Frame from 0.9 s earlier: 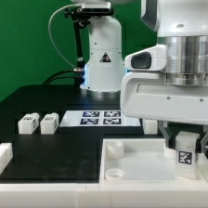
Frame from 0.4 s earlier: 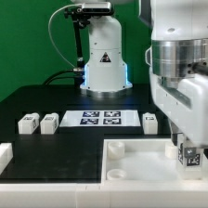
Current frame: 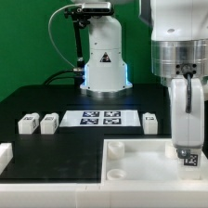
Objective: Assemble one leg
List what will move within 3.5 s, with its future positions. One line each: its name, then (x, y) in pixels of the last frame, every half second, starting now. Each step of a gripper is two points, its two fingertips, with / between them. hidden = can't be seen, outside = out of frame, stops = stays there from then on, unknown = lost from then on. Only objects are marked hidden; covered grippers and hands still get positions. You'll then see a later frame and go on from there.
white table leg with tags: (190, 157) (190, 157) (190, 157) (188, 156) (182, 156) stops
white square tabletop: (153, 162) (153, 162) (153, 162) (152, 162) (148, 162) (149, 162) (148, 161) (146, 160)
gripper: (183, 145)/(184, 153) (176, 143)/(197, 160) (172, 145)/outside (160, 148)/(202, 152) (173, 149)/(191, 152) (183, 149)/(192, 156) (189, 150)/(185, 158) (189, 147)/(184, 161)

